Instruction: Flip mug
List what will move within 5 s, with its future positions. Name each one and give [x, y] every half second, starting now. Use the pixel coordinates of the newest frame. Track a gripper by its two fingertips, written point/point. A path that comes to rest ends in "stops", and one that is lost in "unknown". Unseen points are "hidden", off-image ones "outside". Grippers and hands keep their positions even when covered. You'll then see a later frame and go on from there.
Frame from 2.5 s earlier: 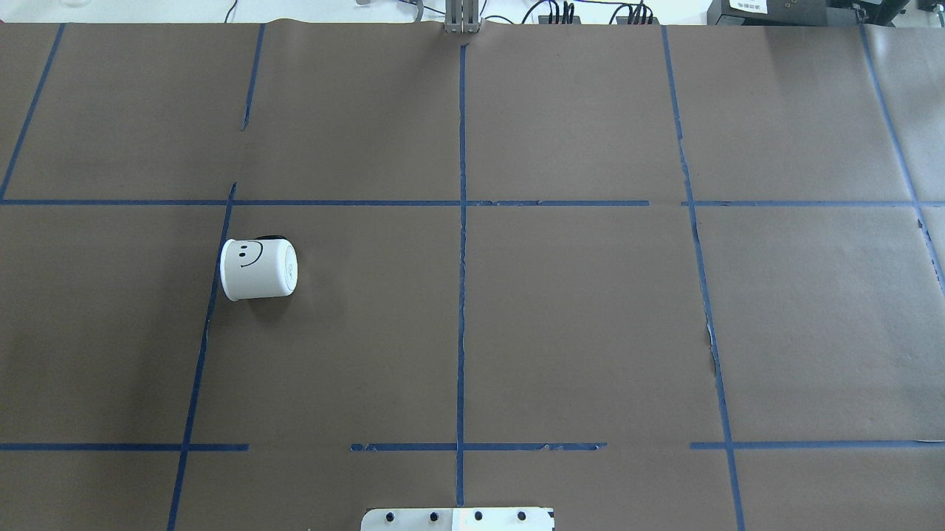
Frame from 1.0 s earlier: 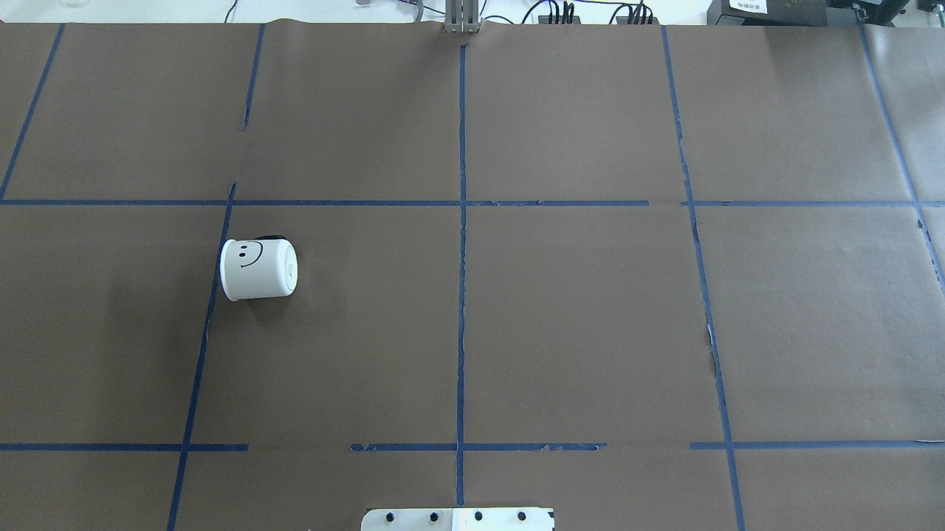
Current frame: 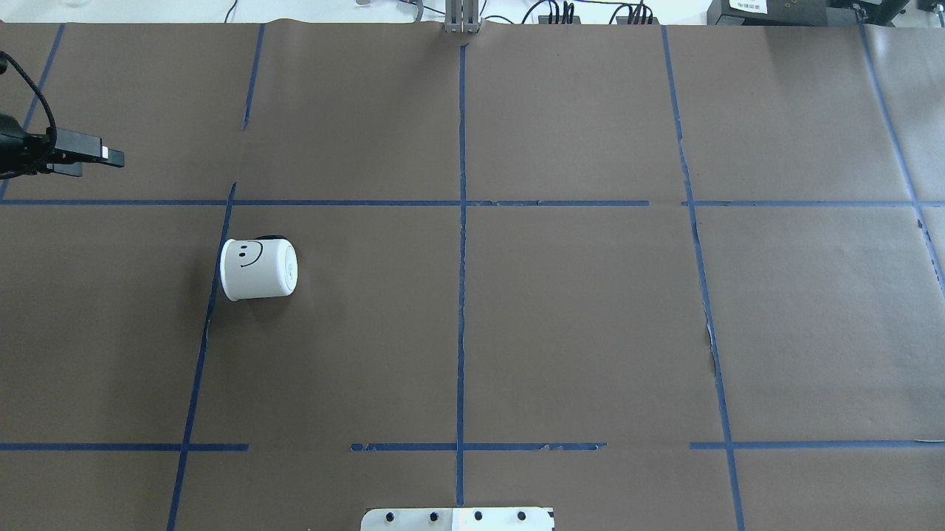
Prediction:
white smiley mug: [258, 268] [258, 268] [258, 268] [258, 268] [258, 268] [258, 268] [259, 268] [261, 264] [268, 265] [284, 264] [330, 235]
robot's left gripper: [84, 173]/[122, 165] [142, 214]/[170, 202] [184, 243]/[204, 226] [212, 252]/[228, 232] [228, 257]/[239, 231] [240, 255]/[250, 226] [243, 253]/[253, 224] [248, 249]/[254, 233] [259, 247]/[259, 245] [273, 244]/[274, 241] [325, 204]/[327, 201]

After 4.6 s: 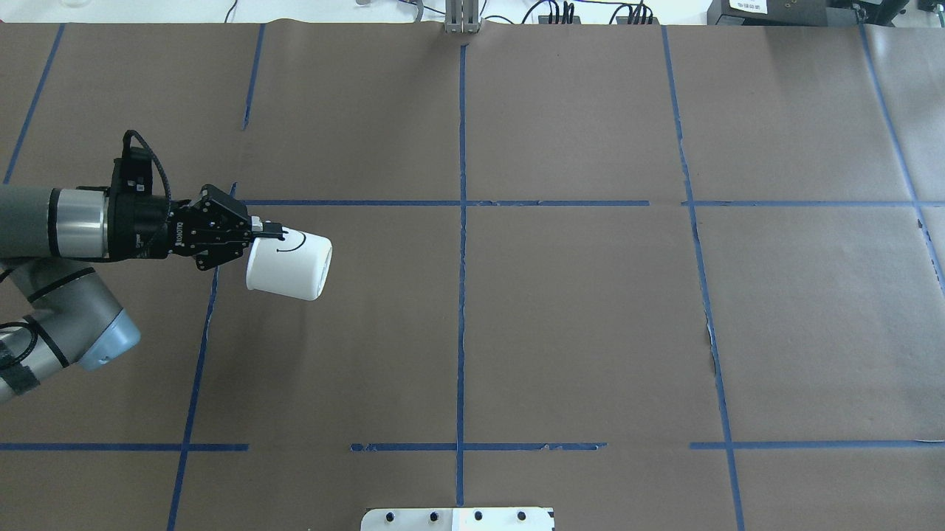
white smiley mug: [288, 264] [341, 227] [375, 207] [402, 214] [426, 226] [448, 241] [450, 245] hidden hidden hidden [458, 266]
robot's left gripper: [282, 235]/[283, 232] [338, 196]/[340, 193] [379, 177]/[382, 175] [416, 188]/[420, 187] [445, 209]/[450, 208] [466, 226]/[471, 226] [460, 233]/[464, 234] [464, 239]/[468, 240] [474, 248]/[479, 249] [476, 256]/[481, 257] [457, 261]/[500, 270]

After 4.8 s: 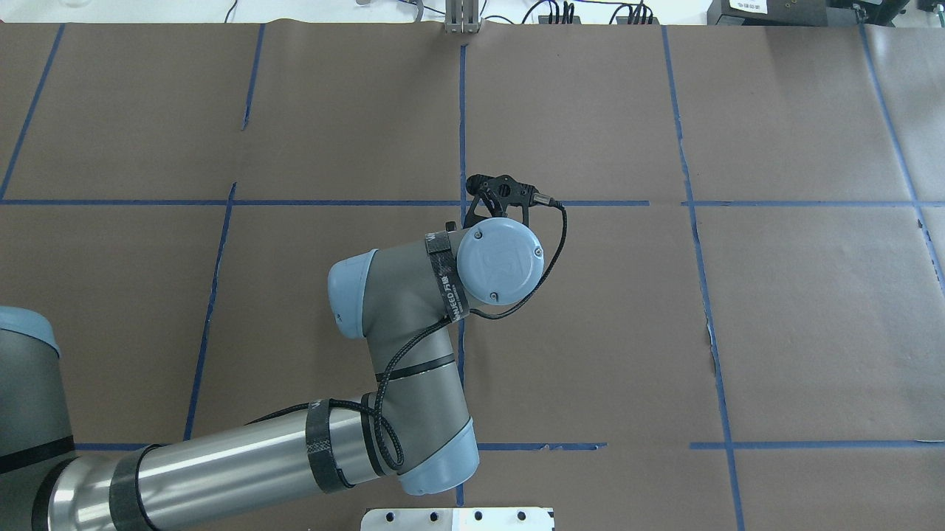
robot's left gripper: [463, 260]/[492, 266] [456, 257]/[512, 269] [443, 208]/[505, 221] [355, 138]/[419, 157] [256, 109]/[317, 136] [80, 103]/[134, 136] outside outside outside outside outside

